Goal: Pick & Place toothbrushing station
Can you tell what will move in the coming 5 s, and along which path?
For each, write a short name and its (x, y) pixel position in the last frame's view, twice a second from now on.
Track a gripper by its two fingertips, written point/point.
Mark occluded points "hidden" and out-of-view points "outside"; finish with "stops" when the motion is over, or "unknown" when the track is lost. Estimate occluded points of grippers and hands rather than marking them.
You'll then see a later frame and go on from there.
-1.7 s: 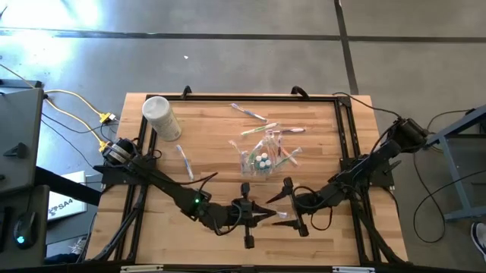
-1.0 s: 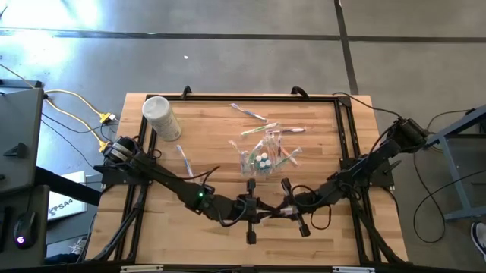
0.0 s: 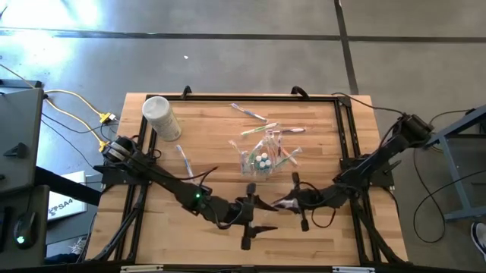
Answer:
wrapped white and blue toothbrush: (284, 203) (285, 181) (286, 159) (282, 159) stops
robot's left gripper: (279, 212)/(278, 229) (258, 203)/(261, 218) (248, 207)/(253, 222) (248, 206)/(252, 221) (247, 206)/(252, 221) (247, 206)/(252, 221) (247, 206)/(252, 221) (246, 205)/(251, 220) (236, 198)/(240, 212) (187, 174)/(197, 181) (181, 157)/(190, 162)
robot's right gripper: (273, 206)/(272, 206) (288, 178)/(288, 177) (281, 161)/(281, 160) (277, 157)/(277, 156) (272, 158)/(272, 158) (270, 163)/(273, 159) (272, 159)/(275, 153) (280, 167)/(281, 160) (299, 208)/(295, 200) (295, 213)/(292, 206) (291, 222)/(289, 215)

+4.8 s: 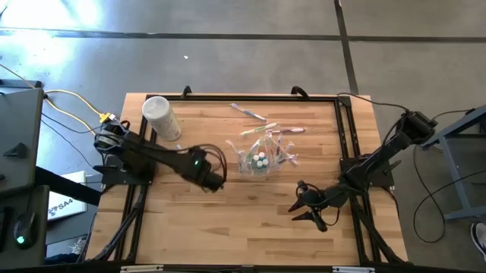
wrapped blue toothbrush: (185, 163) (185, 163) (185, 163) (186, 163) (188, 164) (190, 165) (195, 166) (204, 166) (213, 167) (231, 166) (250, 160)
robot's left gripper: (182, 164)/(192, 170) (182, 158)/(192, 163) (182, 163)/(192, 166) (186, 167)/(196, 169) (186, 166)/(196, 169) (194, 168)/(195, 168) (197, 168)/(197, 168) (204, 163)/(204, 163) (221, 186)/(221, 186) (226, 170)/(226, 170) (250, 173)/(250, 174)

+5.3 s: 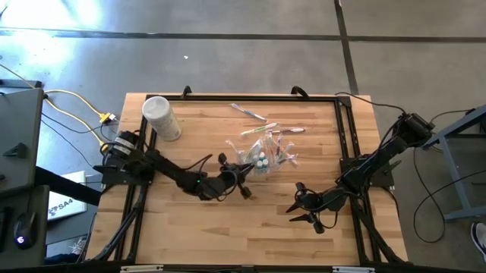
wrapped blue toothbrush: (256, 152) (254, 149) (245, 152) (246, 153) (249, 153) stops
robot's left gripper: (253, 165)/(254, 165) (252, 157)/(252, 157) (242, 158)/(242, 158) (244, 162)/(245, 163) (245, 165)/(246, 167) (245, 166)/(249, 174) (249, 164)/(253, 173) (261, 159)/(265, 169) (261, 157)/(265, 167) (262, 162)/(262, 163) (258, 167)/(258, 167)

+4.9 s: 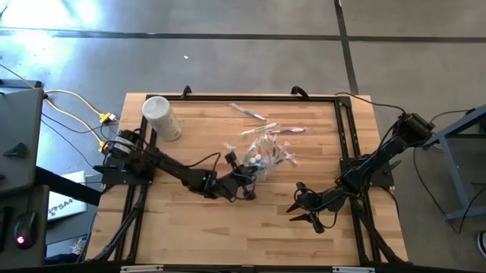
robot's left gripper: (259, 165)/(259, 166) (254, 167)/(254, 167) (247, 166)/(247, 166) (248, 168)/(248, 169) (247, 166)/(250, 172) (247, 164)/(251, 173) (246, 165)/(250, 173) (245, 174)/(248, 183) (238, 202)/(239, 213) (234, 211)/(235, 222) (234, 211)/(235, 222)
robot's right gripper: (290, 220)/(287, 213) (290, 220)/(287, 213) (290, 220)/(287, 213) (290, 220)/(287, 213) (290, 220)/(287, 213) (291, 221)/(288, 214) (292, 221)/(289, 214) (298, 209)/(297, 203) (292, 169)/(295, 164) (292, 161)/(295, 156) (289, 160)/(292, 156)

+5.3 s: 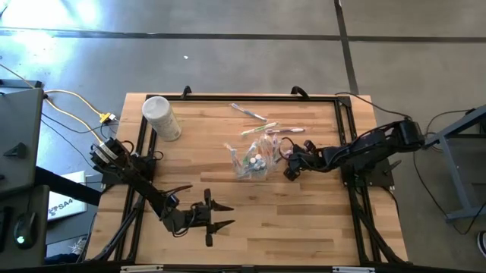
wrapped orange toothbrush: (284, 151) (283, 151) (280, 149) (278, 148) (280, 143) (291, 133) (302, 140) (294, 176) (281, 195) (278, 197) (277, 196)
robot's left gripper: (234, 211)/(235, 222) (234, 211)/(235, 222) (234, 211)/(235, 222) (234, 210)/(235, 221) (234, 210)/(235, 221) (234, 210)/(235, 221) (233, 208)/(235, 219) (235, 205)/(236, 216) (257, 194)/(261, 217) (269, 183)/(272, 209) (274, 182)/(276, 207)
robot's right gripper: (289, 160)/(291, 156) (289, 158)/(290, 158) (288, 154)/(289, 153) (290, 154)/(290, 154) (291, 153)/(292, 152) (306, 140)/(306, 140) (309, 139)/(309, 139) (301, 181)/(301, 180) (287, 196)/(287, 196) stops

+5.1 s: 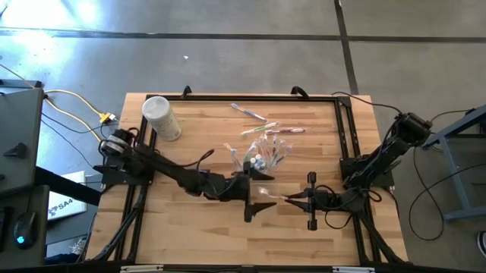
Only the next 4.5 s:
wrapped orange toothbrush: (277, 196) (277, 196) (276, 193) (273, 191) (267, 198) (250, 190) (243, 169) (242, 165) (241, 165) (246, 164)
robot's left gripper: (275, 179)/(277, 204) (277, 182)/(278, 202) (279, 192)/(279, 195) (279, 195)/(279, 195) (276, 204)/(276, 204) (259, 192)/(259, 193) (251, 170)/(252, 171) (246, 165)/(247, 165) (242, 162)/(242, 163) (245, 164)/(245, 165)
robot's right gripper: (285, 199)/(285, 198) (285, 199)/(285, 199) (284, 199)/(284, 198) (282, 203)/(282, 198) (286, 205)/(287, 190) (289, 201)/(292, 186) stops

